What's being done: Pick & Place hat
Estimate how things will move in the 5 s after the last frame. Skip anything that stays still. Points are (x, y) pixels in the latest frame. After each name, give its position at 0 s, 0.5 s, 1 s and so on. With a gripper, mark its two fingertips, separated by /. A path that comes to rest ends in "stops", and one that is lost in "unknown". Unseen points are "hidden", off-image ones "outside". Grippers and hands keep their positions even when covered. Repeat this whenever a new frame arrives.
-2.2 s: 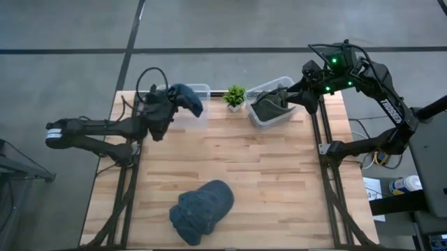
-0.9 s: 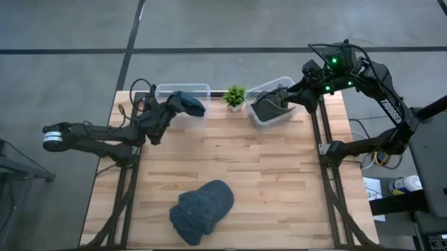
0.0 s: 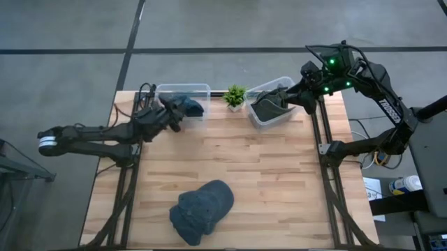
robot's left gripper: (186, 100)/(183, 94) (191, 121)/(191, 117) (183, 146)/(189, 143) (181, 166)/(189, 165) (167, 170)/(176, 170) (167, 171)/(176, 172) (164, 179)/(173, 180) (171, 192)/(180, 192) (166, 201)/(175, 201) stops
robot's right gripper: (284, 101)/(286, 93) (283, 103)/(285, 96) (283, 104)/(285, 97) (285, 106)/(287, 99) (285, 107)/(287, 99) (285, 106)/(287, 99) (284, 110)/(286, 102) (282, 113)/(285, 106) stops

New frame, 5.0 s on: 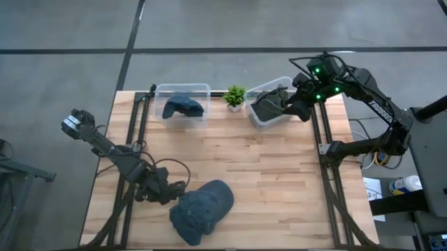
blue baseball cap: (206, 205) (207, 205) (208, 205) (210, 202) (212, 196) (208, 176) (200, 149) (196, 129) (189, 98) (188, 85) (191, 91)
folded blue baseball cap: (190, 220) (190, 220) (192, 219) (192, 217) (192, 214) (190, 211) (188, 207) stops
robot's left gripper: (168, 202)/(176, 200) (178, 203)/(186, 200) (181, 202)/(188, 199) (189, 196)/(194, 193) (201, 184)/(201, 184) (197, 158)/(197, 158) (187, 129)/(187, 129) (183, 112)/(183, 112) (170, 70)/(170, 70) (173, 63)/(173, 63) (180, 71)/(180, 71)

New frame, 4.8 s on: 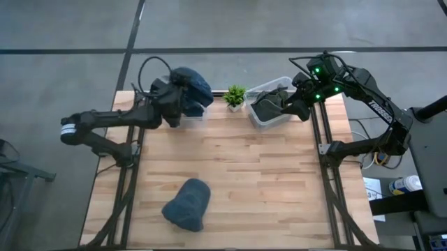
blue baseball cap: (191, 89) (191, 96) (187, 96) (183, 95) (178, 93) (177, 93) (181, 93) (183, 84) (189, 85) (195, 88) (193, 94)
robot's left gripper: (176, 67)/(176, 67) (179, 80)/(179, 80) (172, 85)/(172, 85) (162, 80)/(162, 80) (153, 72)/(153, 72) (162, 73)/(162, 73) (173, 73)/(173, 73) (170, 57)/(170, 57) (186, 67)/(186, 67) (180, 69)/(180, 69) (179, 77)/(179, 77)

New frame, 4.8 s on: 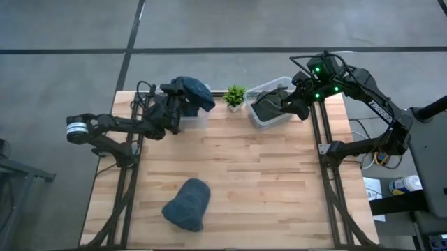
blue baseball cap: (193, 93) (192, 94) (190, 94) (186, 97) (185, 99) stops
robot's left gripper: (179, 76)/(179, 76) (177, 77)/(177, 77) (172, 80)/(172, 80) (171, 87)/(171, 87) (167, 93)/(167, 93) (172, 99)/(172, 99) (167, 101)/(171, 100) (160, 100)/(166, 99) (171, 109)/(174, 111) (169, 161)/(174, 159) (177, 193)/(184, 194)

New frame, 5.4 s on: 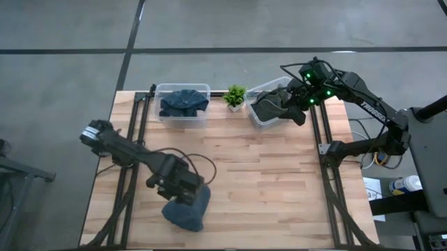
folded blue baseball cap: (187, 206) (187, 206) (189, 201) (190, 196) (192, 133) (184, 88) (183, 91) (183, 99) (181, 102) (179, 101) (177, 101)
robot's left gripper: (170, 200)/(178, 203) (177, 202)/(186, 208) (174, 207)/(182, 212) (183, 206)/(183, 206) (190, 138)/(190, 138) (169, 85)/(169, 85) (177, 80)/(177, 80) (182, 93)/(182, 93) (174, 94)/(174, 94) (185, 98)/(185, 98) (181, 101)/(181, 101)

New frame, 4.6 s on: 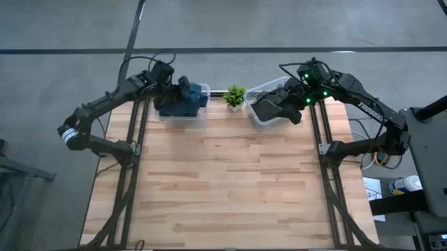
robot's left gripper: (185, 95)/(185, 95) (181, 103)/(181, 103) (183, 106)/(183, 106) (183, 103)/(189, 101) (183, 98)/(190, 95) (184, 101)/(190, 97) (180, 104)/(183, 106) (192, 126)/(194, 131) (180, 127)/(180, 129) (170, 135)/(170, 135) (157, 134)/(157, 134)
robot's right gripper: (274, 115)/(277, 107) (274, 115)/(277, 107) (274, 115)/(277, 107) (274, 115)/(277, 107) (274, 115)/(277, 107) (274, 115)/(277, 107) (279, 117)/(282, 109) (290, 119)/(292, 114) stops

